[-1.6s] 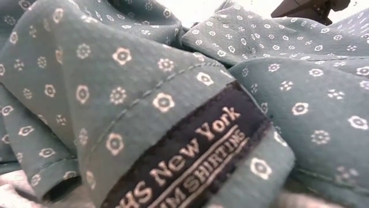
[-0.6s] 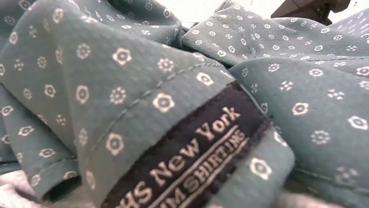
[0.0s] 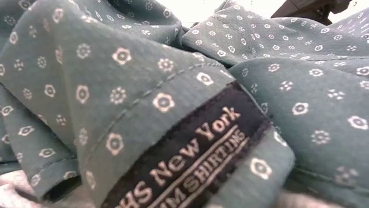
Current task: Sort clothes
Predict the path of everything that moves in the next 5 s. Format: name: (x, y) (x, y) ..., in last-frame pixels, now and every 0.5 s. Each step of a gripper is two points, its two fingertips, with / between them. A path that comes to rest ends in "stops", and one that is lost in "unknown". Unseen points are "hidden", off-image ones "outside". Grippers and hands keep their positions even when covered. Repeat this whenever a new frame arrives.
robot's left gripper: outside outside outside outside (178, 47)/(178, 47) (177, 79)/(180, 78) (179, 60)/(184, 58) (180, 46)/(184, 43) (173, 64)/(175, 63) (167, 103)/(167, 103) (166, 122)/(166, 122)
robot's right gripper: (273, 21)/(273, 32) (273, 22)/(274, 33) (274, 24)/(275, 35) (275, 25)/(275, 35) (275, 25)/(275, 36) (275, 25)/(275, 36) (275, 25)/(275, 36) (275, 25)/(275, 36) (275, 25)/(275, 36) (275, 26)/(275, 36) (277, 45)/(278, 53)

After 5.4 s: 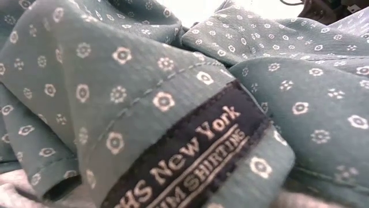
robot's left gripper: (177, 81)/(177, 81) (167, 47)/(167, 47) (154, 6)/(154, 6) outside (102, 35)/(102, 35) (103, 57)/(103, 57) (99, 68)/(98, 68) (101, 63)/(101, 63) stops
robot's right gripper: (277, 44)/(278, 53) (276, 43)/(278, 52) (277, 44)/(278, 53) (277, 39)/(278, 50) (275, 34)/(275, 46) (277, 36)/(277, 47) (294, 67)/(298, 69) (313, 96)/(324, 96) (323, 122)/(331, 121) (317, 92)/(317, 92) (301, 38)/(301, 38)

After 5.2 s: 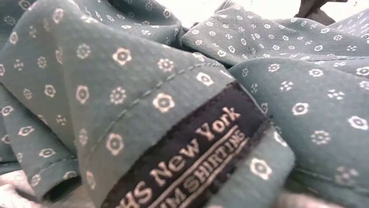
dark garment with white markings: (316, 22) (298, 14) (270, 11) (242, 10) (212, 13) (196, 20) (193, 25) hidden hidden hidden hidden
robot's right gripper: (299, 23)/(299, 23) outside outside outside outside (207, 31)/(207, 31) (195, 91)/(195, 91) (195, 123)/(199, 123) (196, 62)/(204, 67) (224, 1)/(231, 7) outside

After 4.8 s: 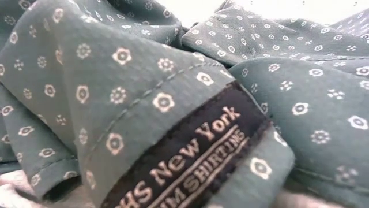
black garment: hidden hidden hidden hidden hidden hidden hidden hidden (319, 12) (279, 11) (263, 10)
robot's right gripper: outside outside (303, 9)/(308, 17) (353, 69)/(361, 72) (361, 107)/(368, 110) outside (357, 125)/(357, 125) (328, 90)/(328, 90) (295, 18)/(295, 18) outside outside

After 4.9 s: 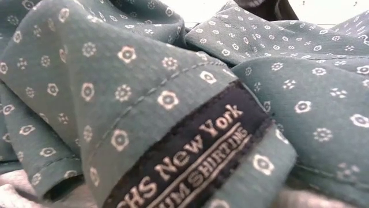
black garment: (266, 10) (248, 9) (220, 10) (197, 12) hidden hidden hidden hidden hidden hidden hidden
robot's right gripper: outside outside outside (205, 13)/(205, 13) (190, 69)/(190, 69) (191, 110)/(192, 110) (191, 82)/(196, 85) (201, 24)/(206, 29) outside outside (292, 20)/(292, 28)

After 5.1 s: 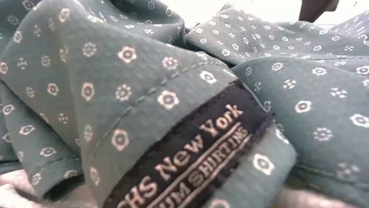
dark brown garment: hidden hidden hidden hidden hidden hidden (312, 16) (286, 14) (254, 12) (226, 12) (202, 12)
robot's right gripper: (303, 25)/(303, 32) (356, 55)/(361, 60) outside outside outside (344, 30)/(344, 30) outside outside outside outside outside

